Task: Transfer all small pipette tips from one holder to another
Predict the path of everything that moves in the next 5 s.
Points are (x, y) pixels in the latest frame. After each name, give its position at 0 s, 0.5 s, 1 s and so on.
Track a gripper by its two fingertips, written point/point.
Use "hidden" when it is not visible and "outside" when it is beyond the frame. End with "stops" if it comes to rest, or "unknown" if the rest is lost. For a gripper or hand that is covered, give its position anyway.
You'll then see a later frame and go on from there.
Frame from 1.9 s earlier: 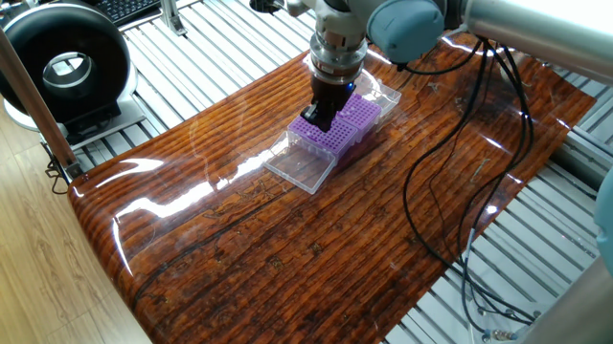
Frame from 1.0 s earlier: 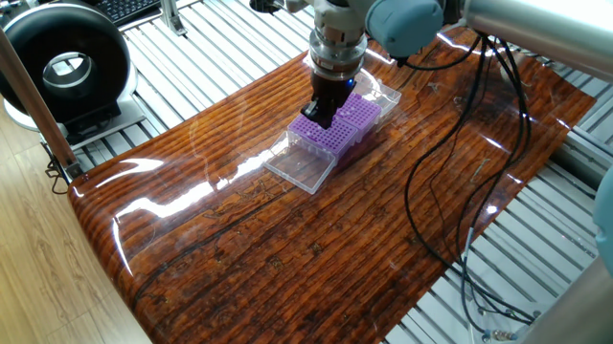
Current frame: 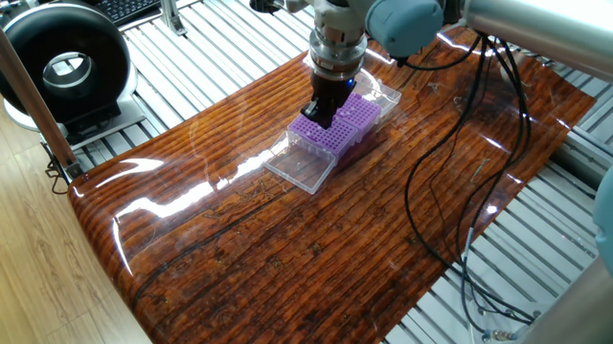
gripper: (328, 113)/(329, 113) (326, 113)/(327, 112) (319, 114)/(322, 111) (315, 114)/(320, 110) (313, 118)/(318, 114) (315, 122)/(320, 117) (316, 126)/(321, 120) stops

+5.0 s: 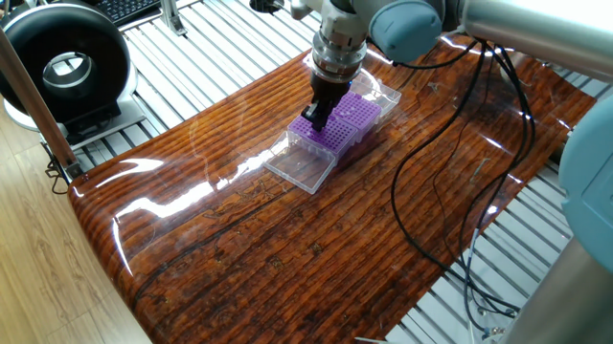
gripper: (314, 130)/(320, 124) (314, 130)/(320, 124) (314, 130)/(319, 125) (315, 129)/(318, 126) (317, 127)/(318, 126) (319, 124)/(319, 124) (321, 121)/(321, 120) (325, 115)/(325, 115) (329, 107)/(329, 107) (333, 97)/(333, 96) (335, 93)/(335, 92)

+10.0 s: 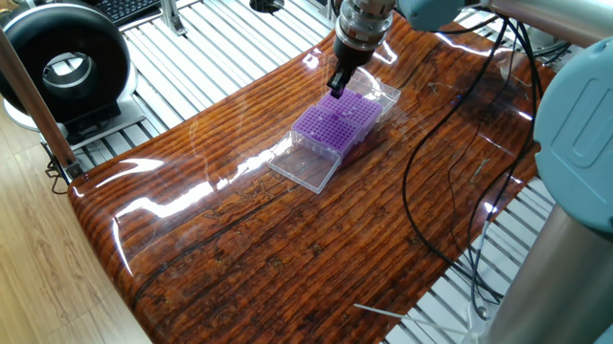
gripper: (338, 96)/(338, 96) (335, 95)/(335, 95) (333, 90)/(333, 90) (329, 84)/(330, 84) (328, 86)/(328, 85) (332, 88)/(333, 88) (335, 92)/(335, 91) (337, 94)/(337, 93) stops

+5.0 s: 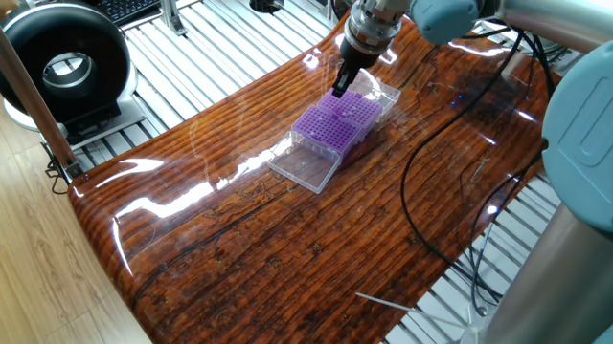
gripper: (335, 97)/(335, 97) (335, 100)/(336, 98) (338, 103)/(341, 98) (339, 106)/(343, 99) (344, 106)/(349, 99) (348, 106)/(353, 98) (347, 106)/(352, 99) (336, 111)/(341, 104) (316, 119)/(322, 113) (309, 123)/(315, 117) (306, 126)/(312, 120)

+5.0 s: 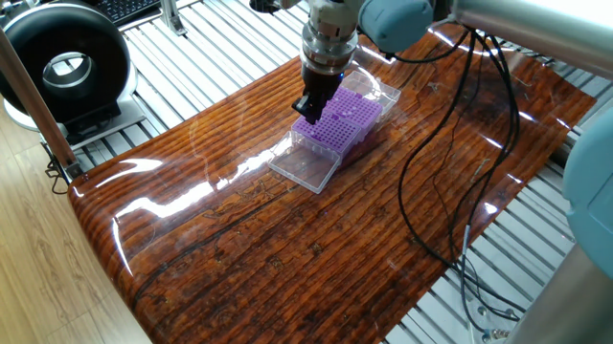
gripper: (306, 126)/(312, 120) (305, 130)/(312, 124) (306, 134)/(312, 128) (308, 136)/(314, 131) (309, 137)/(314, 132) (310, 136)/(313, 134) (311, 134)/(311, 134) (312, 133)/(312, 132) (312, 131)/(312, 130) stops

